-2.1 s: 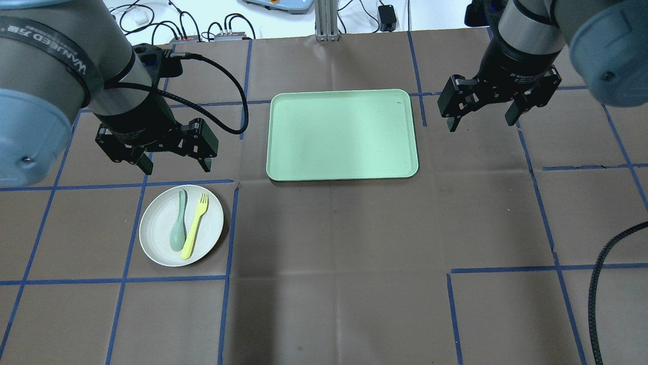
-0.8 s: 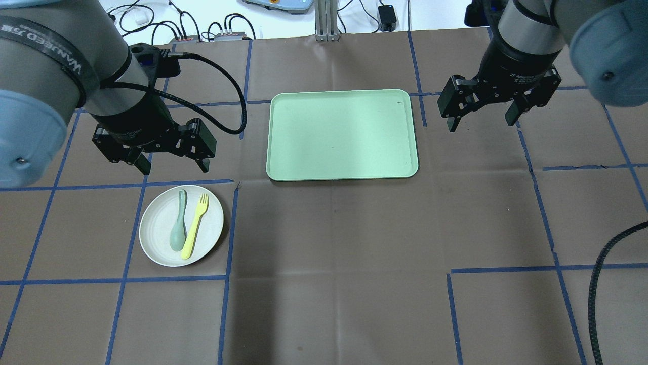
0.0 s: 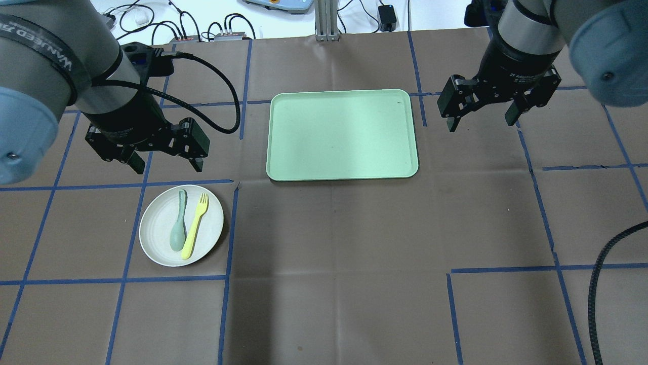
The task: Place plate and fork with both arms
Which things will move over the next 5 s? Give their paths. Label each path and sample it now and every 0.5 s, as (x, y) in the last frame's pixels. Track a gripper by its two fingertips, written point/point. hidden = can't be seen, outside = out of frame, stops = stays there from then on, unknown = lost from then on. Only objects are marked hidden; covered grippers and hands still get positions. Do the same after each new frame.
robot's left gripper: (145, 169)/(198, 167) (137, 168)/(191, 166) (125, 170)/(179, 165) (110, 178)/(163, 169) (99, 198)/(146, 191) (96, 207)/(137, 201) (97, 205)/(135, 201) (107, 212)/(140, 210) (116, 217)/(146, 214) (125, 221)/(152, 217) (132, 223)/(152, 220)

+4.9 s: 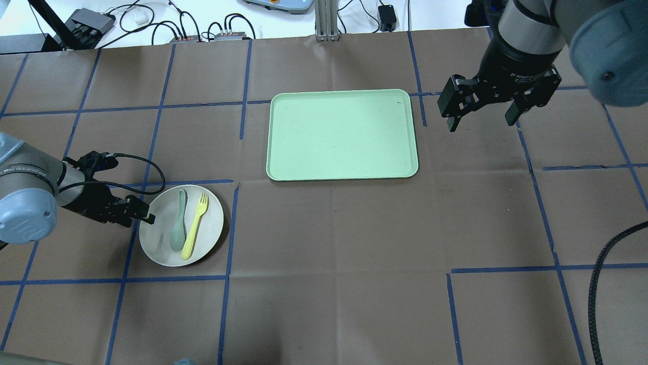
white round plate: (181, 225) (181, 225) (182, 225) (182, 225) (191, 214) (213, 188) (256, 154) (299, 131) (326, 125) (333, 125) (334, 126)
yellow plastic fork: (194, 226) (194, 226) (195, 226) (196, 225) (204, 215) (226, 188) (269, 155) (310, 133) (335, 126) (343, 126) (344, 128)
pale green spoon: (179, 222) (179, 222) (180, 222) (180, 222) (188, 211) (209, 184) (252, 152) (295, 131) (321, 125) (329, 125) (330, 127)
robot's left gripper: (131, 223)/(152, 219) (137, 225)/(153, 222) (143, 226)/(149, 225) (146, 225)/(147, 225) (150, 219)/(151, 218) (174, 187)/(175, 187) (218, 151)/(219, 151) (262, 128)/(263, 128) (289, 126)/(290, 125) (296, 127)/(297, 127) (294, 128)/(300, 127)

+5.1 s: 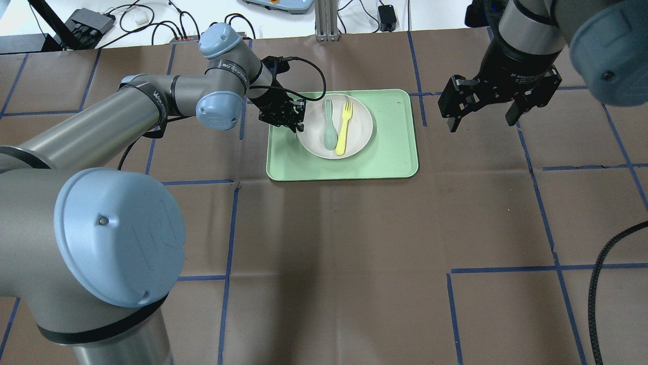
robot's left gripper: (292, 128)/(302, 126) (272, 118)/(303, 112) (240, 117)/(279, 110) (188, 145)/(240, 138) (167, 155)/(223, 148) (174, 142)/(225, 143) (153, 141)/(201, 144) (131, 165)/(182, 162) (130, 158)/(182, 154) (144, 152)/(195, 149) (145, 156)/(196, 154)
robot's right gripper: (453, 127)/(506, 122) (453, 128)/(506, 122) (453, 127)/(506, 122) (455, 120)/(509, 114) (433, 109)/(484, 103) (387, 94)/(434, 91) (344, 96)/(386, 94) (331, 110)/(369, 109) (332, 119)/(367, 118) (336, 125)/(359, 125) (338, 130)/(356, 130)

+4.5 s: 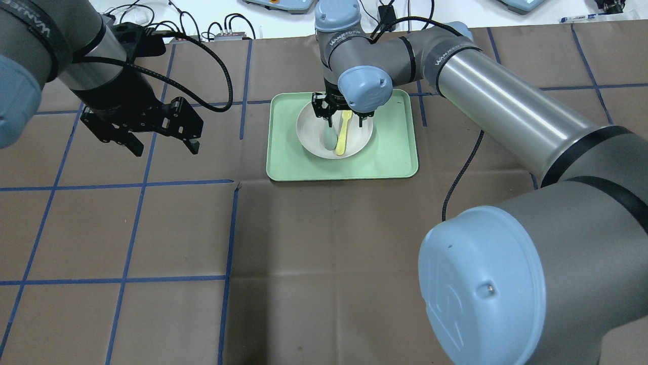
yellow plastic fork: (344, 129) (344, 129) (344, 129) (345, 128) (345, 127) (343, 125) (345, 119) (367, 112) (395, 119) (397, 128) (395, 130)
robot's left gripper: (144, 152)/(195, 149) (145, 156)/(196, 154) (145, 157)/(196, 155) (145, 158)/(196, 156) (145, 159)/(196, 157) (145, 160)/(196, 158) (145, 160)/(196, 158) (145, 160)/(196, 159) (143, 161)/(194, 160) stops
robot's right gripper: (336, 125)/(359, 125) (338, 130)/(356, 130) (337, 132)/(355, 132) (338, 133)/(355, 133) (343, 131)/(350, 132) (342, 129)/(348, 130) (343, 118)/(350, 119) (363, 115)/(370, 115) (397, 126)/(404, 126) (395, 133)/(401, 133) (393, 134)/(400, 134)

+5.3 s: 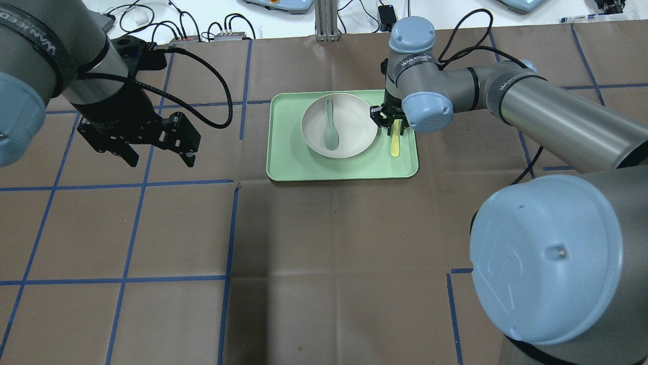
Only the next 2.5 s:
robot's right gripper: (391, 129)/(406, 129) (392, 117)/(429, 116) (429, 118)/(474, 114) (454, 143)/(507, 139) (457, 150)/(512, 146) (456, 147)/(511, 143)

